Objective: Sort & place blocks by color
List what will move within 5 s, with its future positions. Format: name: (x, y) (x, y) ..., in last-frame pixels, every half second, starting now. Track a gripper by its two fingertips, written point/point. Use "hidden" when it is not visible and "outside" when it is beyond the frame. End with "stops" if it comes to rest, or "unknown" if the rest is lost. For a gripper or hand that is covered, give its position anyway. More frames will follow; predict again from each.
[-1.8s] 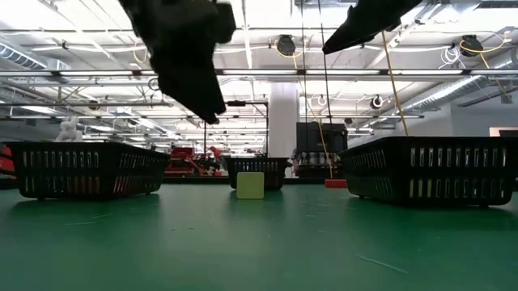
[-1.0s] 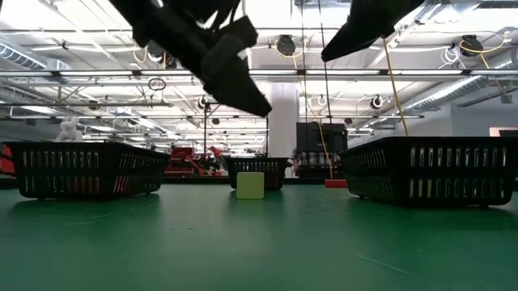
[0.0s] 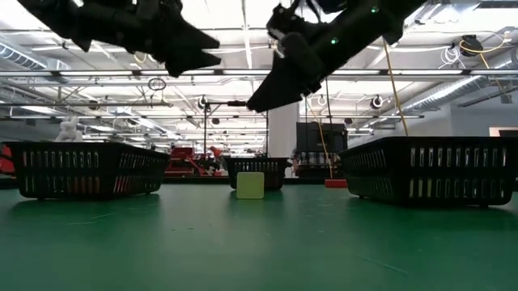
light green block: (250, 185) (250, 185) (250, 185) (250, 185) (250, 185) (250, 184) (260, 160) (329, 110) (379, 117) hidden hidden
robot's left gripper: (222, 60)/(219, 45) (210, 81)/(206, 65) (209, 80)/(205, 63) (209, 80)/(205, 63) (209, 81)/(204, 64) (209, 81)/(204, 64) (209, 82)/(204, 65) stops
robot's right gripper: (246, 109)/(254, 111) (238, 151)/(245, 146) (247, 164)/(252, 158) (239, 171)/(247, 164) (238, 192)/(244, 182) (243, 194)/(246, 186) (243, 169)/(246, 163) (342, 101)/(333, 107) (381, 139)/(365, 138) (391, 161)/(373, 157) (393, 101)/(380, 109)

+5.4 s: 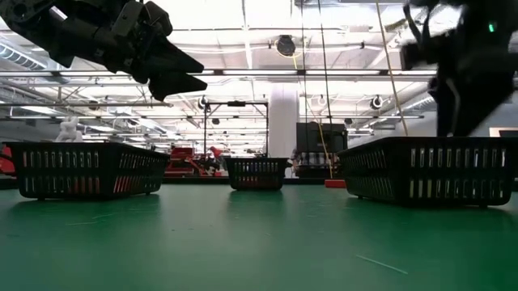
light green block: hidden hidden hidden hidden hidden (414, 88) (428, 111) hidden hidden hidden hidden
robot's left gripper: (208, 86)/(204, 69) (207, 86)/(204, 69) (207, 87)/(203, 70) (207, 87)/(203, 71) (207, 87)/(203, 71) (207, 87)/(203, 70) (207, 89)/(205, 72) (207, 89)/(205, 72) (201, 57)/(186, 35) (144, 34)/outside (104, 61)/outside
robot's right gripper: (450, 146)/(436, 141) (447, 181)/(432, 171) (440, 192)/(424, 185) (437, 198)/(427, 193) (449, 187)/(443, 185) (427, 115)/(421, 119) (433, 126)/(419, 130) (436, 118)/(408, 129) (412, 118)/(393, 122) (393, 115)/(377, 118) (397, 105)/(379, 110)

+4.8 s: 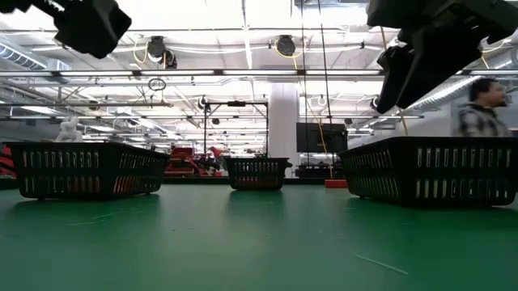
light green block: hidden hidden hidden hidden (11, 188) (152, 125) (249, 59) (267, 44) (271, 43) (270, 51) (271, 54)
robot's left gripper: (112, 46)/outside (89, 116)/outside (33, 163)/outside (32, 184)/outside (5, 211)/outside (165, 149)/(142, 153) (263, 56)/(265, 63) (275, 41)/(279, 50) stops
robot's right gripper: (393, 113)/(376, 116) (395, 92)/(378, 100) (393, 90)/(376, 99) (393, 90)/(377, 99) (393, 90)/(377, 99) (372, 66)/(358, 82) (316, 31)/(316, 57) (293, 21)/(296, 57) (273, 31)/(277, 66) (267, 36)/(273, 70) (262, 42)/(267, 71)

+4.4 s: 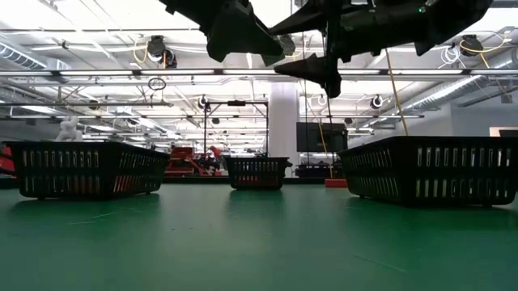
light green block: (270, 50) (271, 53) (272, 56) (286, 63) (350, 81) (414, 99) hidden hidden hidden hidden hidden
robot's left gripper: (278, 42)/(282, 50) (278, 43)/(282, 50) (277, 43)/(281, 51) (276, 36)/(284, 51) (268, 52)/(286, 54) (272, 91)/(278, 62) (266, 99)/(271, 69) (259, 97)/(262, 71) (237, 57)/(229, 20) (221, 69)/(215, 36) (222, 62)/(217, 29)
robot's right gripper: (268, 35)/(273, 69) (262, 42)/(267, 75) (263, 47)/(265, 62) (275, 58)/(274, 72) (360, 77)/(353, 89) (409, 100)/(393, 111) (418, 112)/(391, 130) (350, 110)/(346, 116) (330, 125)/(333, 125) (339, 172)/(341, 169) (340, 175)/(340, 173)

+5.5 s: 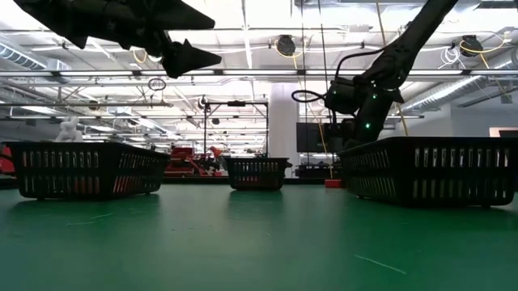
flat red block: (336, 184) (334, 180) (303, 167) (269, 155) (256, 154) (261, 165) stops
robot's left gripper: (222, 58)/(214, 24) (220, 64)/(214, 30) (218, 71)/(218, 45) (219, 66)/(220, 40) (217, 73)/(217, 47) (217, 75)/(217, 49) (214, 83)/(216, 60) (213, 86)/(217, 60) (213, 84)/(218, 61) (208, 89)/(222, 60) (208, 82)/(219, 45)
robot's right gripper: (340, 191)/(340, 188) (340, 188)/(339, 186) (294, 125)/(293, 125) (257, 133)/(258, 133) (255, 150)/(256, 149) (261, 135)/(262, 136) (349, 80)/(334, 92) (443, 53)/(414, 76) (514, 35)/(445, 69) outside/(492, 65) outside

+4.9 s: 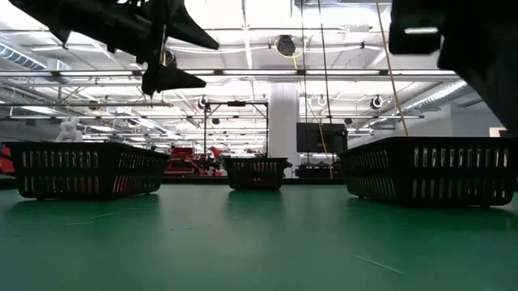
flat orange block: hidden hidden hidden hidden (255, 44) (222, 24) (219, 20) (219, 21) (219, 20) (219, 23) (218, 26)
robot's left gripper: (208, 84)/(220, 48) (206, 76)/(214, 34) (206, 76)/(214, 34) (206, 75)/(213, 34) (210, 20)/outside (212, 24)/(209, 1) (213, 16)/outside (214, 13)/outside (218, 21)/(218, 5) (218, 18)/(218, 8) (217, 22)/(218, 13)
robot's right gripper: outside/(512, 140) outside outside outside/(497, 88) (265, 56)/(259, 52) (224, 32)/(225, 34) (220, 28)/(222, 30) (220, 27)/(222, 30) (219, 26)/(222, 29) (219, 24)/(221, 29) (221, 33)/(224, 37)

